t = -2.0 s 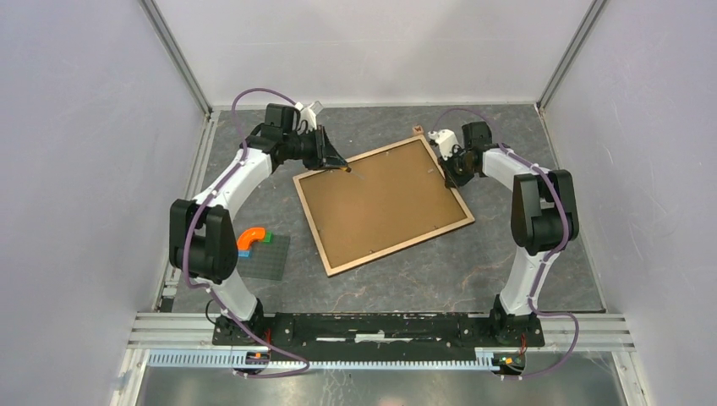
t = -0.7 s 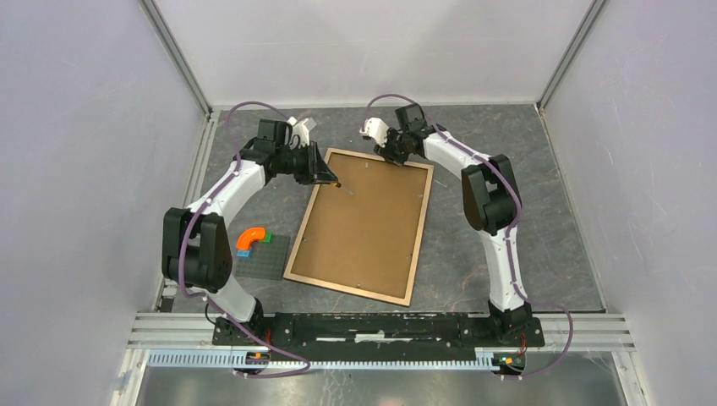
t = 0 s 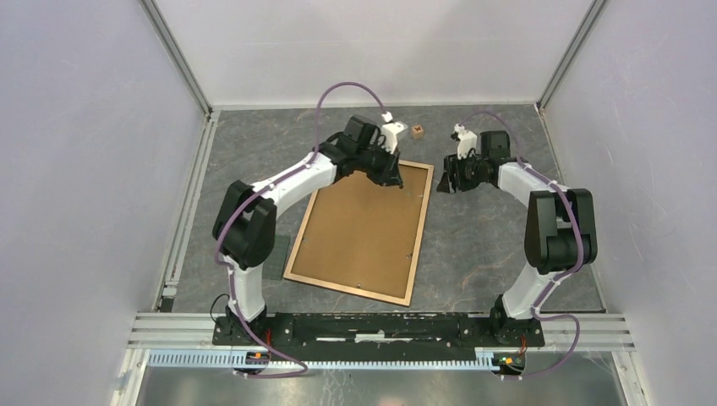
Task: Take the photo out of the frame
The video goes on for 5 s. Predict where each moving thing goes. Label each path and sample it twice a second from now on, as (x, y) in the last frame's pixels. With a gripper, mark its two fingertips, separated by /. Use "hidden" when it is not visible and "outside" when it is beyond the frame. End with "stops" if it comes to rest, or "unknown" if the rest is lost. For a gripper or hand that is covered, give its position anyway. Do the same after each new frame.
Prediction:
small screwdriver: (400, 184) (409, 187) (414, 190) (415, 190) (415, 189) (412, 186) (411, 186) (411, 187) (411, 188) (408, 191) (382, 185)
robot's left gripper: (398, 180)/(401, 183) (416, 184)/(418, 187) (414, 187)/(417, 189) (416, 186)/(419, 189) (415, 183)/(418, 186) (410, 177)/(413, 180) (416, 177)/(419, 179) (417, 180)/(420, 183) (414, 183)/(417, 186) (410, 184)/(413, 187) (384, 181)/(387, 184)
robot's right gripper: (437, 188)/(449, 184) (429, 183)/(441, 184) (427, 184)/(437, 185) (427, 184)/(437, 185) (427, 184)/(436, 184) (427, 184)/(436, 184) (426, 184)/(436, 184) (426, 184)/(436, 184) (426, 184)/(436, 184) (426, 184)/(436, 184) (422, 173)/(429, 173)

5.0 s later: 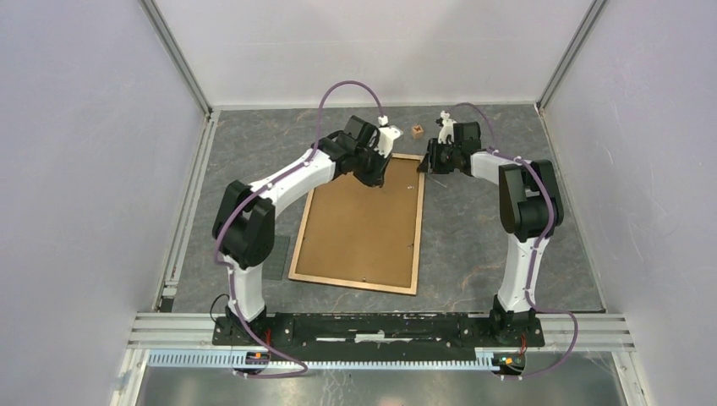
wooden picture frame: (362, 219) (364, 214) (364, 213) (364, 213) (364, 213) (364, 213) (364, 213) (364, 213) (364, 213) (367, 212) (389, 206)
small screwdriver: (380, 185) (388, 202) (401, 231) (406, 229) (408, 229) (407, 229) (406, 229) (402, 230) (396, 228) (381, 213) (355, 194)
robot's left gripper: (380, 181)/(383, 184) (384, 193)/(387, 196) (402, 231)/(403, 235) (412, 228)/(414, 232) (413, 223)/(415, 227) (412, 221)/(414, 225) (410, 220)/(412, 224) (405, 224)/(407, 227) (401, 225)/(403, 229) (382, 205)/(384, 209) (355, 188)/(358, 191)
robot's right gripper: (421, 169)/(426, 169) (414, 162)/(425, 162) (421, 203)/(433, 202) (417, 213)/(429, 212) (417, 211)/(427, 210) (417, 211)/(428, 209) (417, 210)/(428, 209) (416, 210)/(427, 209) (414, 211)/(425, 209) (418, 211)/(426, 209) (441, 192)/(445, 190)

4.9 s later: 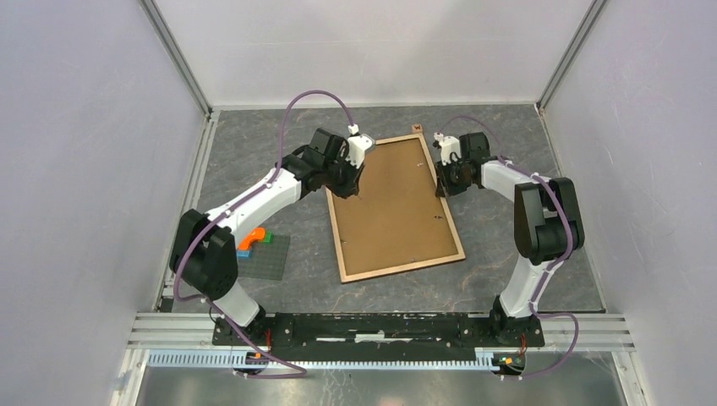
wooden picture frame: (388, 206) (397, 206) (400, 205) (403, 203) (411, 198) (401, 198) (391, 215) (382, 229) stops
small screwdriver: (355, 194) (352, 191) (348, 184) (342, 177) (335, 175) (331, 173) (332, 177) (344, 186) (390, 205) (440, 219) (445, 222)
robot's left gripper: (355, 189)/(358, 191) (350, 185)/(354, 187) (348, 182)/(351, 184) (338, 169)/(342, 171) (333, 170)/(337, 171) (328, 169)/(332, 170) (327, 169)/(331, 171) (337, 178)/(340, 180) (396, 201)/(398, 205) (442, 214)/(443, 218) (446, 218)/(448, 222)
robot's right gripper: (439, 194)/(443, 192) (446, 183)/(448, 179) (440, 176)/(443, 173) (441, 176)/(443, 172) (444, 163)/(445, 160) (430, 161)/(431, 159) (399, 173)/(399, 171) (387, 182)/(388, 176) (453, 161)/(463, 152) (457, 213)/(467, 212) (454, 211)/(464, 212)

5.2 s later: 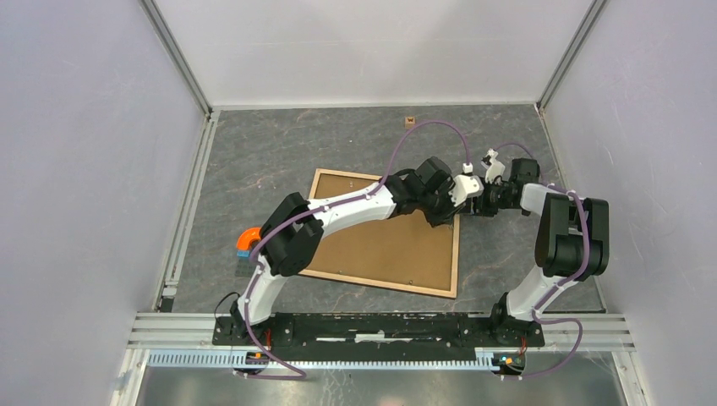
small screwdriver: (447, 223) (447, 223) (444, 222) (445, 223) (444, 222) (444, 220) (444, 219) (442, 218) (440, 219) (434, 219) (402, 205)
robot's left gripper: (450, 219)/(452, 222) (451, 218)/(453, 222) (446, 218)/(448, 222) (447, 219)/(449, 223) (446, 212)/(448, 216) (444, 208)/(445, 212) (447, 213)/(449, 217) (448, 213)/(450, 217) (444, 215)/(445, 219) (441, 218)/(442, 222) (406, 205)/(408, 209)

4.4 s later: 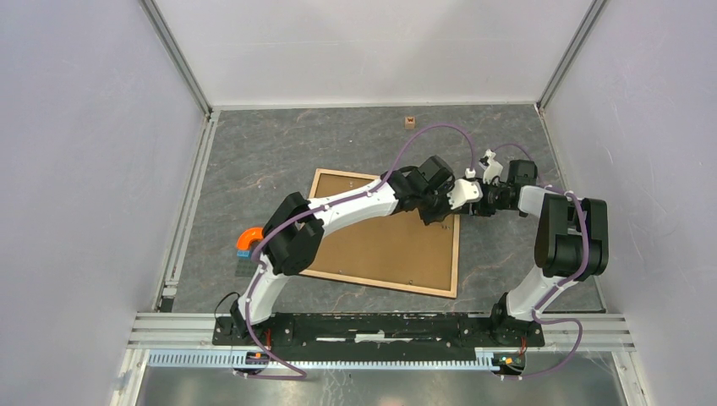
wooden picture frame: (380, 231) (380, 230) (388, 224) (379, 221) (372, 222) (372, 222) (383, 219) (373, 222) (362, 225) stops
small screwdriver: (438, 221) (406, 207) (380, 208) (374, 216) (367, 207) (366, 205) (364, 204) (364, 203) (365, 201) (395, 196) (411, 189)
robot's left gripper: (441, 217)/(442, 221) (414, 211)/(416, 215) (380, 203)/(382, 206) (374, 210)/(376, 214) (366, 202)/(369, 205) (366, 200)/(368, 203) (363, 198)/(366, 201) (361, 197)/(363, 199) (364, 196)/(366, 199) (394, 191)/(397, 194) (413, 182)/(415, 186)
robot's right gripper: (452, 211)/(460, 212) (451, 217)/(461, 216) (455, 188)/(455, 188) (421, 161)/(423, 159) (440, 177)/(449, 171) (445, 206)/(455, 199) (457, 186)/(457, 186) (436, 169)/(436, 169) (412, 166)/(412, 163) (436, 147)/(446, 141) (429, 180)/(440, 179)

